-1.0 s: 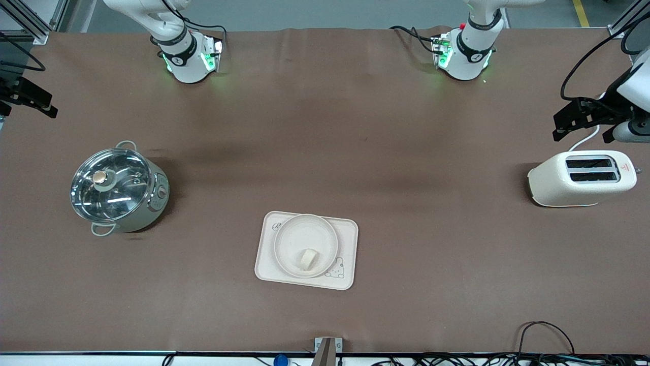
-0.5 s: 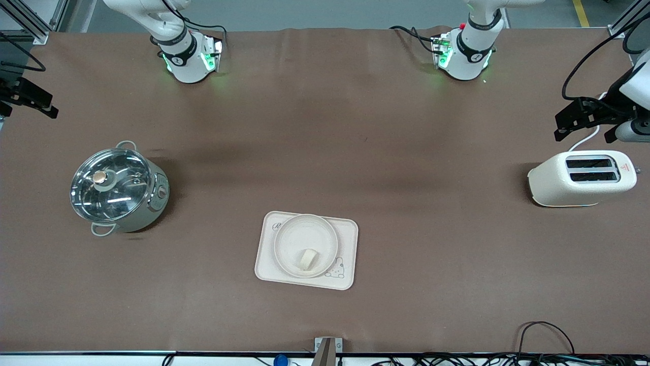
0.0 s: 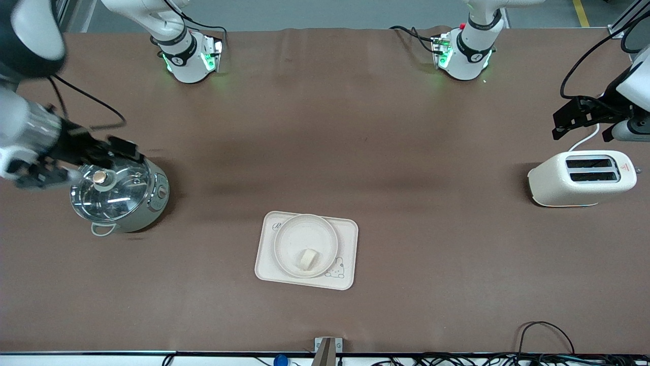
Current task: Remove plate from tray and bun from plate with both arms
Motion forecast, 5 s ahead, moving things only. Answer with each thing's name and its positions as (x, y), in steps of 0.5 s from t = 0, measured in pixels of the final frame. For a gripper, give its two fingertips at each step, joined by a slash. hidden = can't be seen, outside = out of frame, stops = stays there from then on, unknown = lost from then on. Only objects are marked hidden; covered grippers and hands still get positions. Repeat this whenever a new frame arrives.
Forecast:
round cream plate: (306, 245) (306, 245) (306, 245) (306, 245) (306, 245) (306, 247) (306, 250) (320, 223) (323, 184) (323, 177) (322, 175)
small pale bun: (308, 259) (308, 259) (308, 259) (308, 259) (308, 259) (306, 262) (307, 265) (321, 240) (325, 197) (325, 190) (325, 189)
robot's left gripper: (556, 136)/(602, 138) (556, 136)/(602, 138) (556, 136)/(602, 138) (556, 136)/(602, 138) (556, 136)/(602, 138) (556, 136)/(602, 138) (556, 136)/(602, 138) (556, 136)/(602, 138) (556, 136)/(602, 137) (533, 136)/(576, 140) (406, 165)/(442, 171)
robot's right gripper: (115, 166)/(145, 161) (202, 219)/(228, 217) (244, 239)/(268, 239) (255, 245)/(278, 246) (263, 247)/(280, 248) (270, 248)/(277, 248) (277, 249)/(278, 249) (290, 225)/(291, 225) (296, 182)/(296, 182) (291, 177)/(297, 177) (274, 166)/(295, 168)

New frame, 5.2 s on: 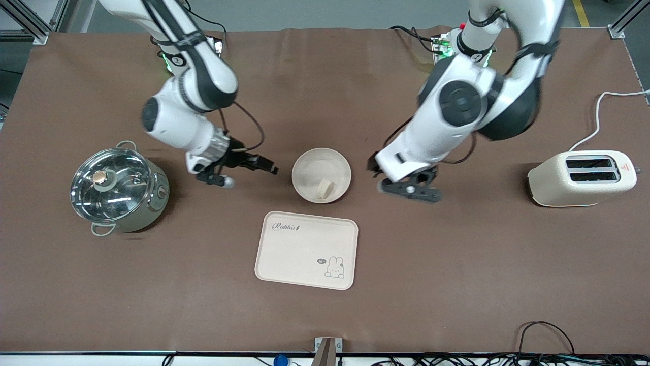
small pale bun: (325, 189) hidden hidden hidden hidden (454, 241) (458, 239) stops
robot's left gripper: (374, 175)/(407, 183) (303, 183)/(332, 188) (305, 185)/(330, 188) (313, 187)/(324, 188) (373, 205)/(376, 205) (452, 233)/(455, 233) (445, 235)/(465, 238) (449, 236)/(477, 240) (485, 227)/(518, 229) (546, 160)/(593, 160) (560, 145)/(606, 146)
robot's right gripper: (255, 168)/(275, 171) (169, 159)/(195, 162) (69, 140)/(102, 139) outside/(45, 113) (5, 127)/(52, 125) (7, 131)/(53, 130) (8, 131)/(52, 130) (7, 128)/(49, 129) (22, 133)/(65, 131) stops

